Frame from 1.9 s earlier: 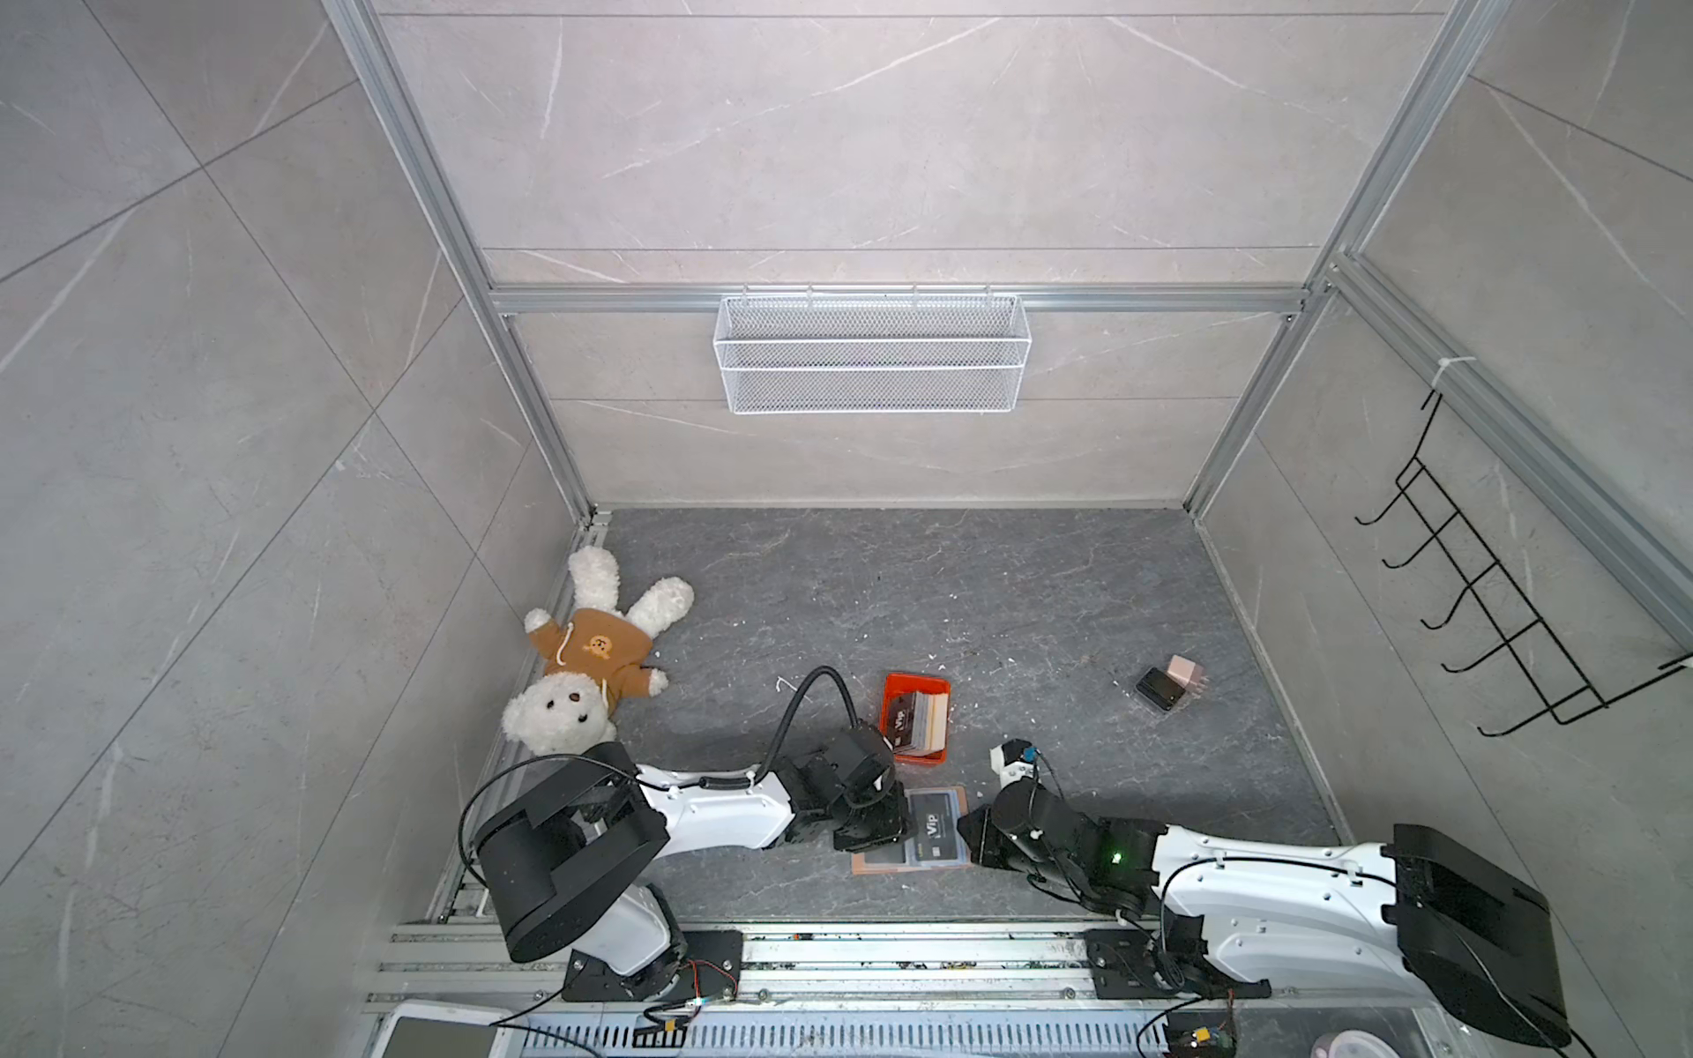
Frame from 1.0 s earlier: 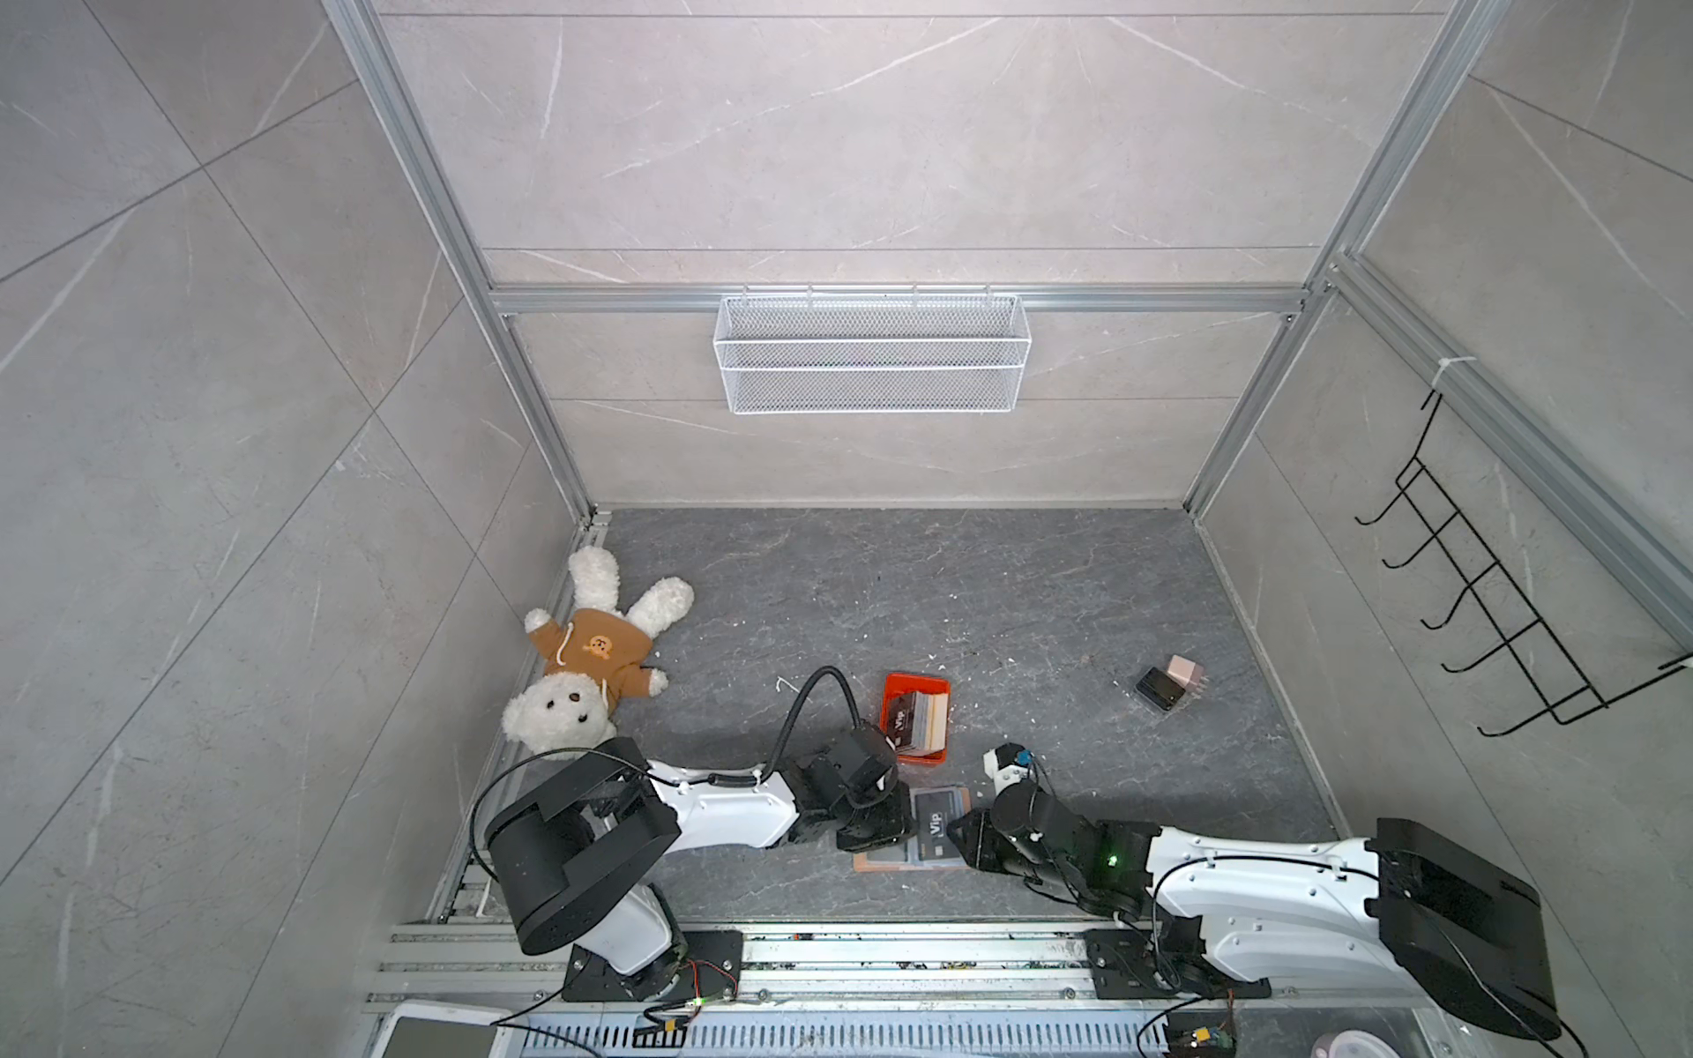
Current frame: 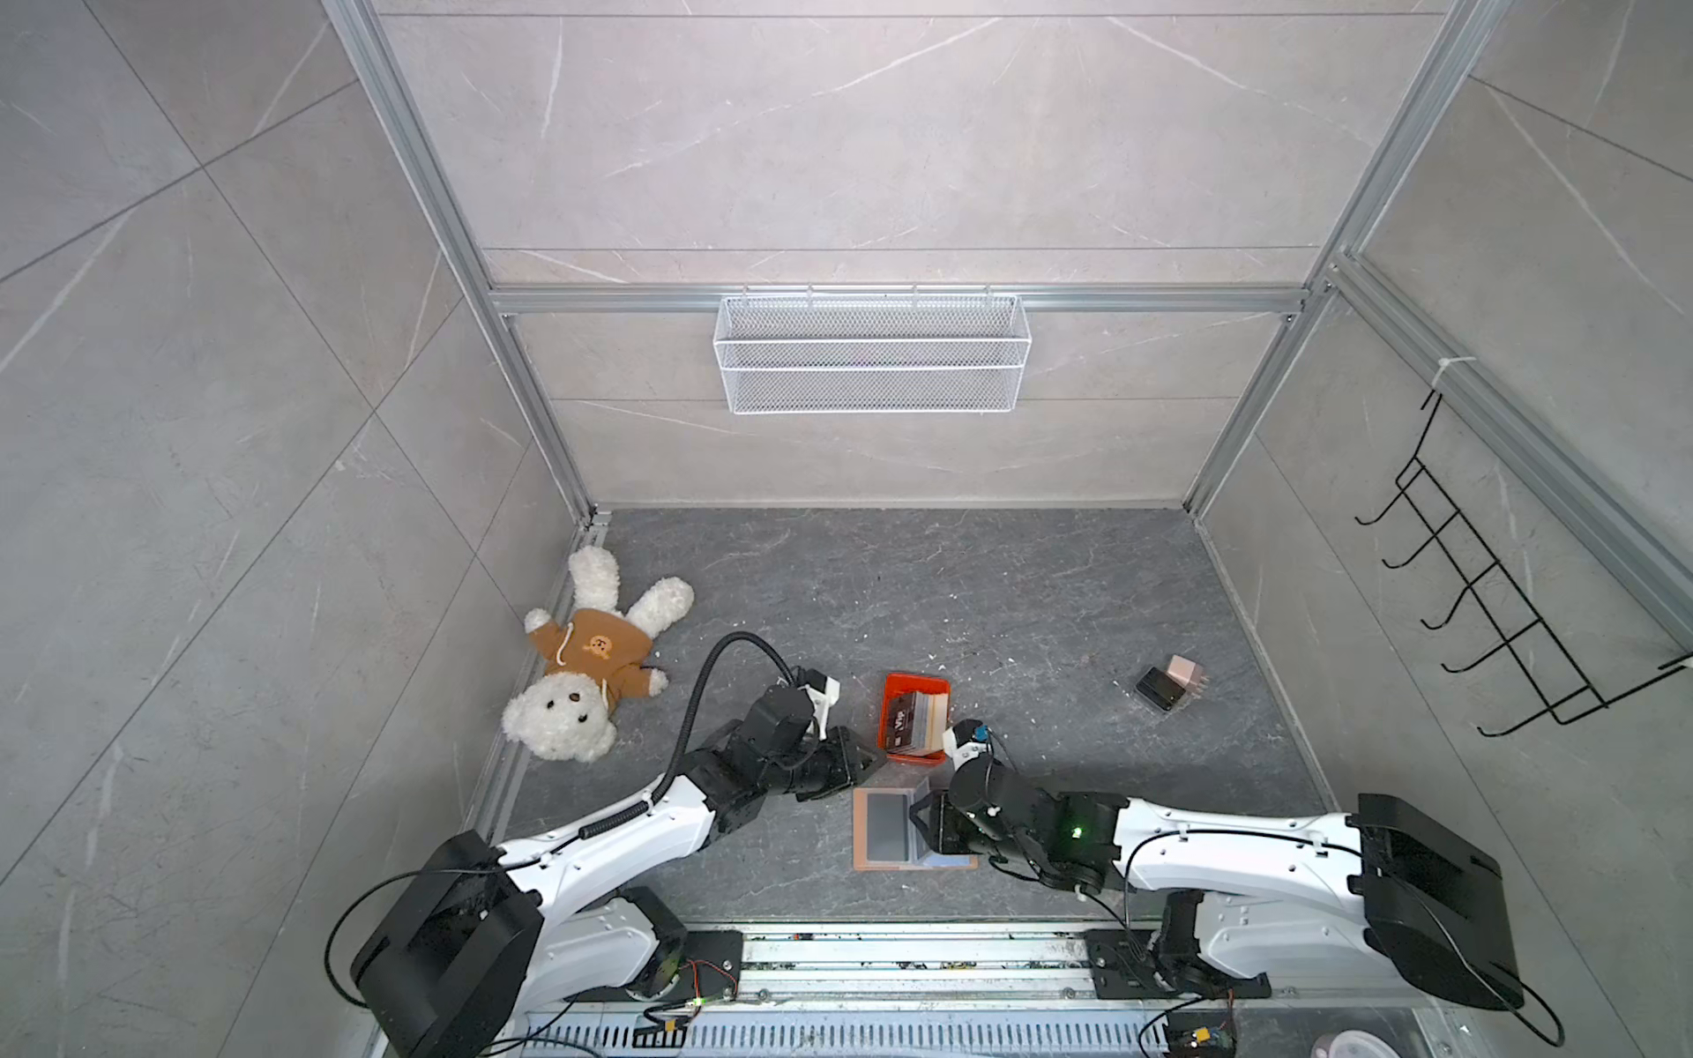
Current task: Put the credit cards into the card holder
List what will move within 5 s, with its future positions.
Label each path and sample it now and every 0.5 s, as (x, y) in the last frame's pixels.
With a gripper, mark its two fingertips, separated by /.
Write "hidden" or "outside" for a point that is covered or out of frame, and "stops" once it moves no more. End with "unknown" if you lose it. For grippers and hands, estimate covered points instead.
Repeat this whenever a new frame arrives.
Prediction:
left gripper: (876, 767)/(873, 754) (871, 753)/(869, 741) (867, 738)/(864, 727) (867, 726)/(864, 716) (871, 718)/(869, 707) (876, 721)/(873, 710) (878, 727)/(875, 712) (888, 732)/(884, 713) (900, 734)/(895, 715) (906, 726)/(901, 708) (917, 719)/(911, 701)
right gripper: (910, 817)/(913, 804) (908, 796)/(910, 783) (906, 775)/(908, 762) (918, 755)/(920, 742) (937, 739)/(939, 726) (955, 717)/(958, 704) (953, 715)/(955, 701) (949, 720)/(952, 706) stops

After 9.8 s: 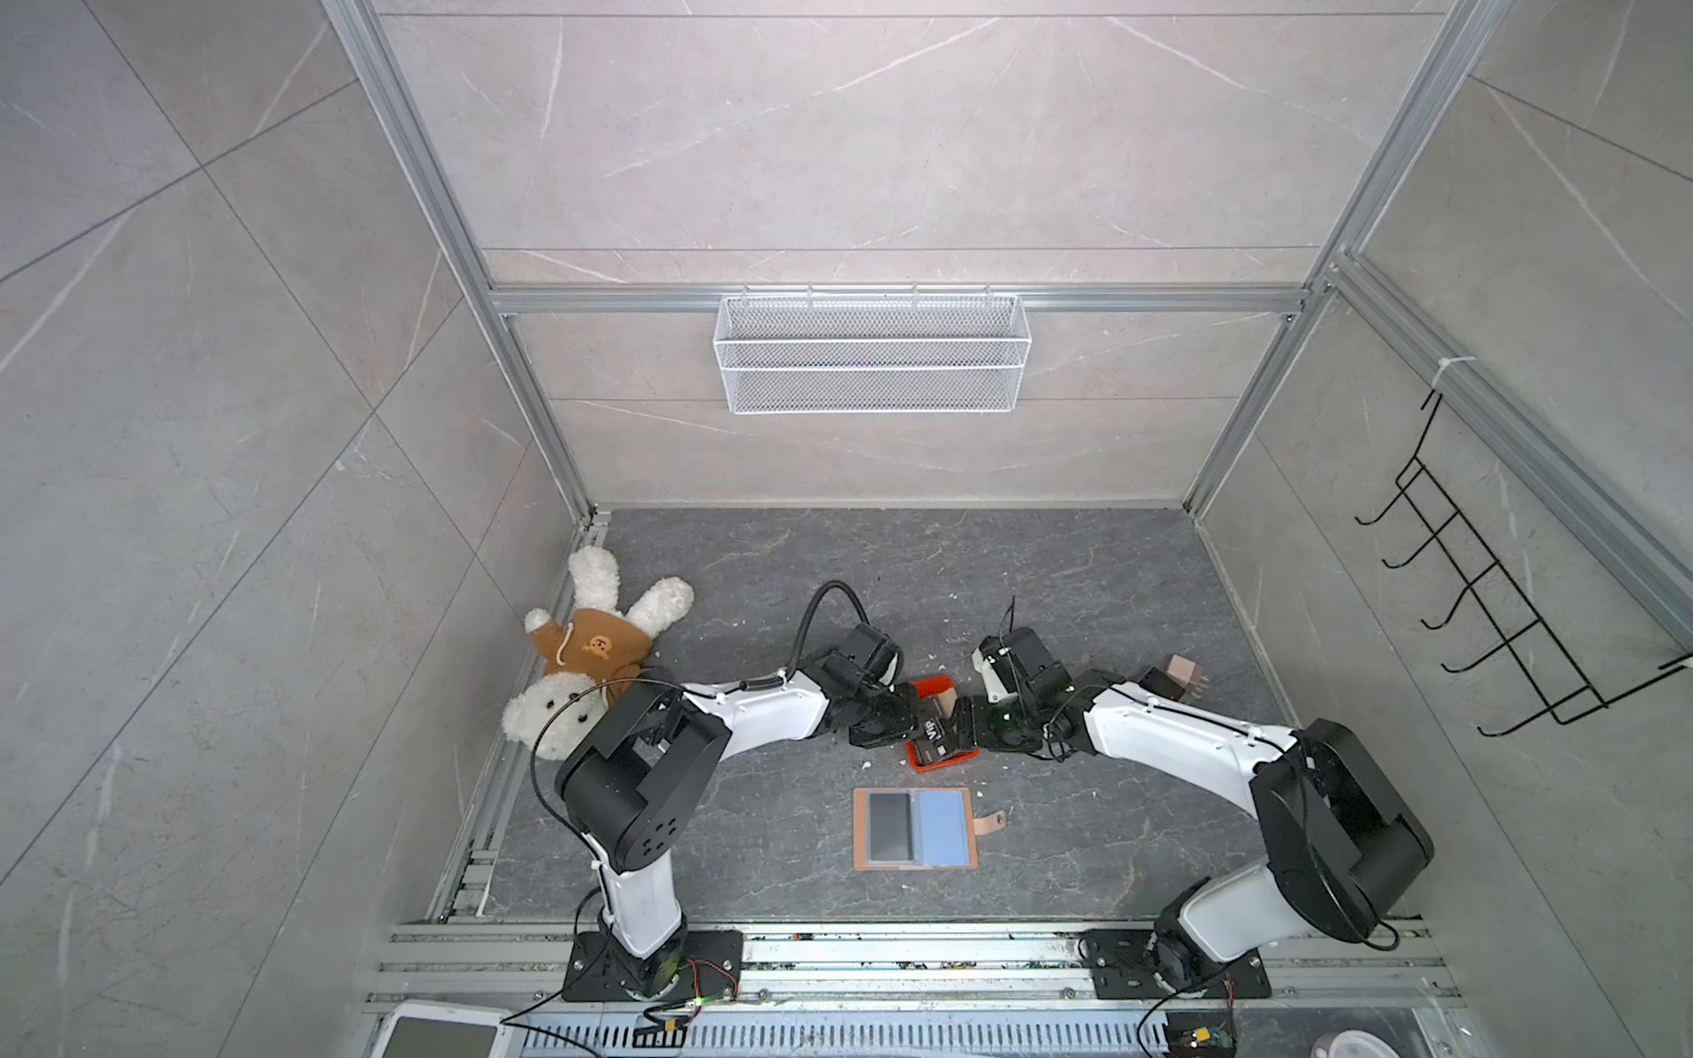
right gripper: (950, 730)/(952, 706) (943, 719)/(947, 695) (936, 708)/(941, 684) (931, 703)/(936, 679) (927, 701)/(930, 677) (935, 710)/(938, 687) (944, 718)/(946, 695) (946, 716)/(948, 693) (944, 714)/(947, 690) (950, 721)/(952, 697) (957, 729)/(958, 705)

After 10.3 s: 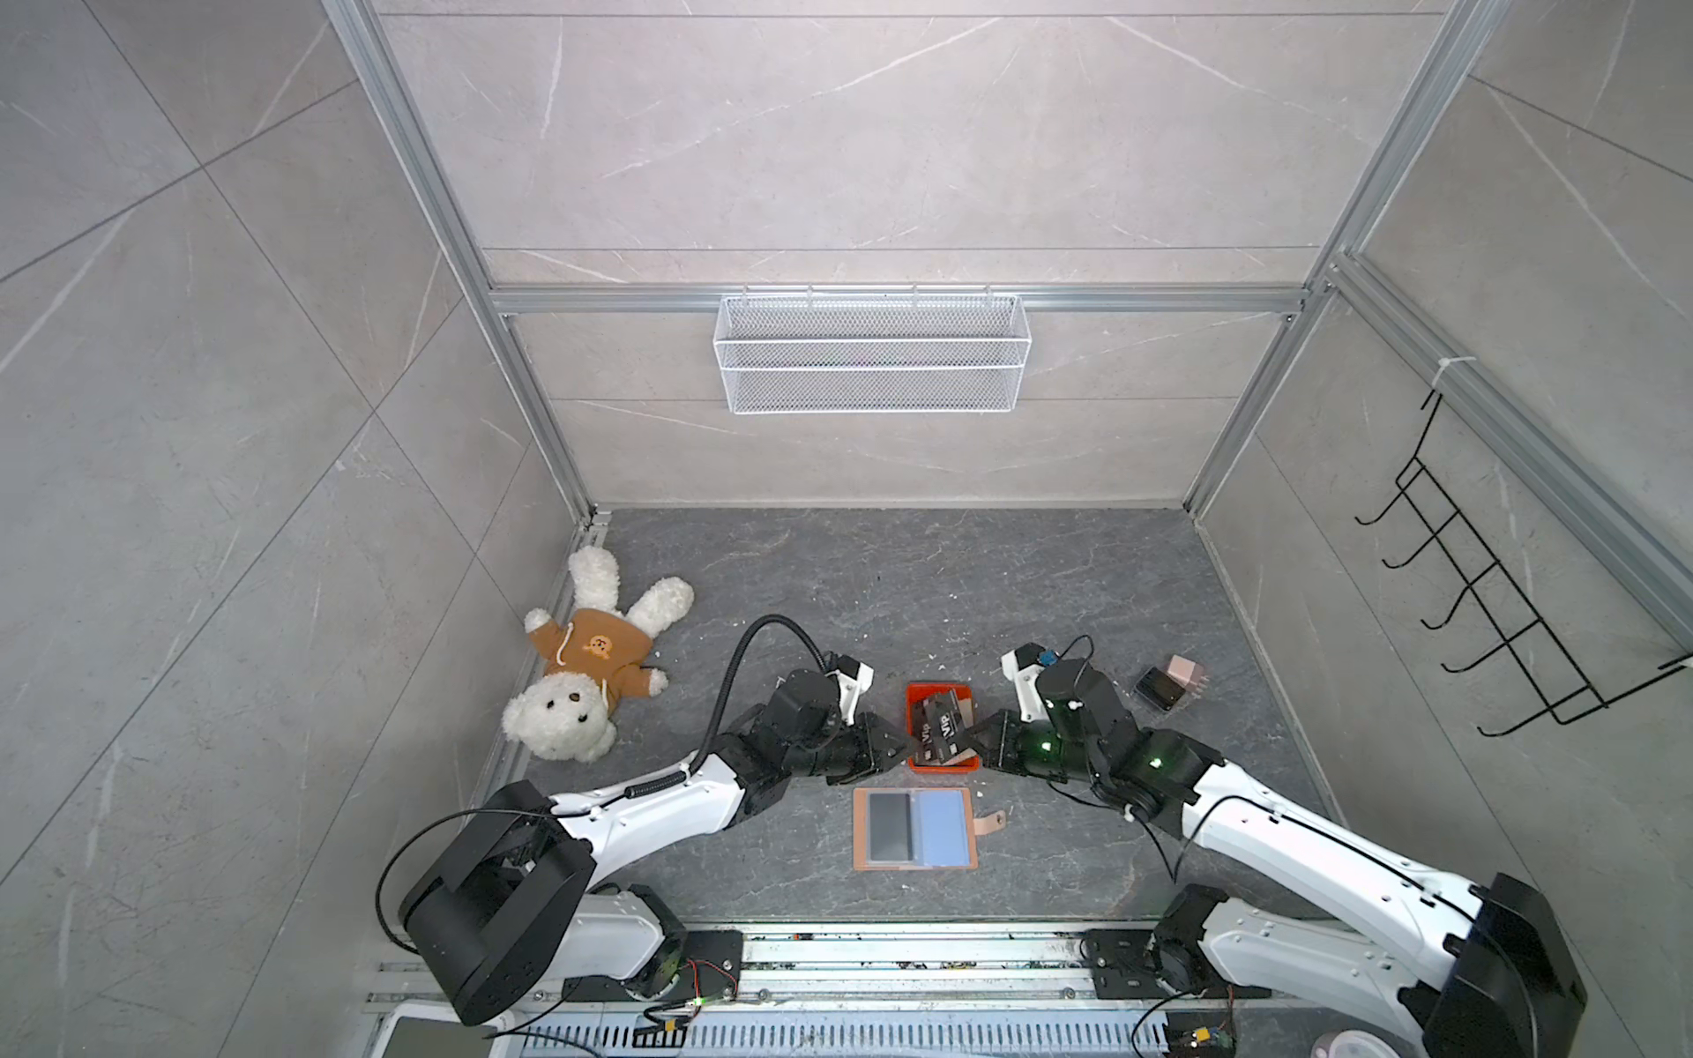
black VIP credit card: (944, 725) (952, 727) (953, 729) (954, 727) (951, 725) (946, 728) (939, 743) (917, 771) (894, 794) stops
left gripper: (918, 754)/(915, 741) (936, 743)/(934, 733) (942, 738)/(940, 727) (944, 738)/(942, 727) (943, 738)/(941, 727) (938, 741)/(935, 730) (931, 755)/(928, 745) (906, 781)/(904, 771) (883, 805)/(880, 794) stops
right gripper: (960, 743)/(963, 730) (971, 746)/(973, 738) (970, 746)/(972, 738) (975, 746)/(975, 738) (967, 746)/(967, 738) (961, 751)/(961, 743) (957, 774)/(957, 765) (965, 806)/(965, 793) (970, 826)/(970, 809) stops

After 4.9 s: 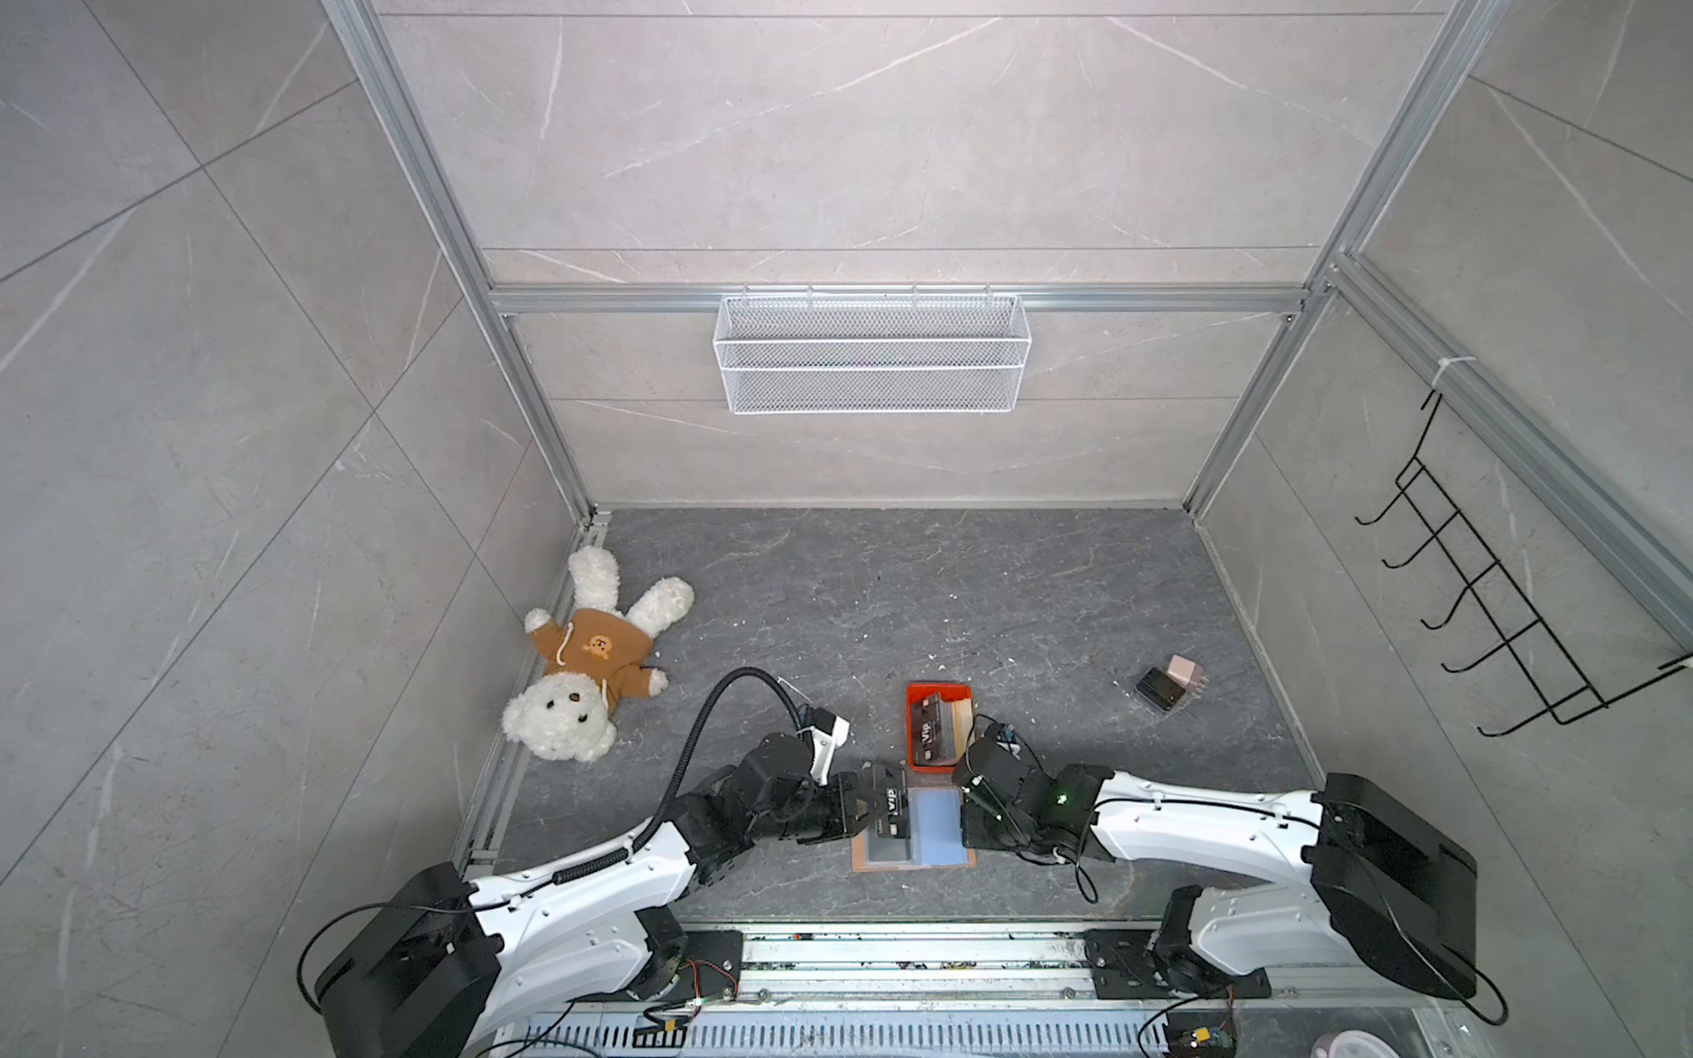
black VIP credit card: (886, 799) (886, 809) (886, 820) (892, 824) (898, 825) (903, 825) (905, 825) (908, 825) (911, 825) (916, 825) (926, 825)
left gripper: (876, 812)/(873, 801) (873, 823)/(870, 812) (873, 831)/(870, 820) (879, 834)/(876, 824) (885, 836)/(882, 825) (889, 836)/(887, 825) (892, 836)/(889, 825) (893, 834)/(891, 823) (895, 832)/(893, 822) (903, 828)/(901, 817) (913, 828)/(910, 817)

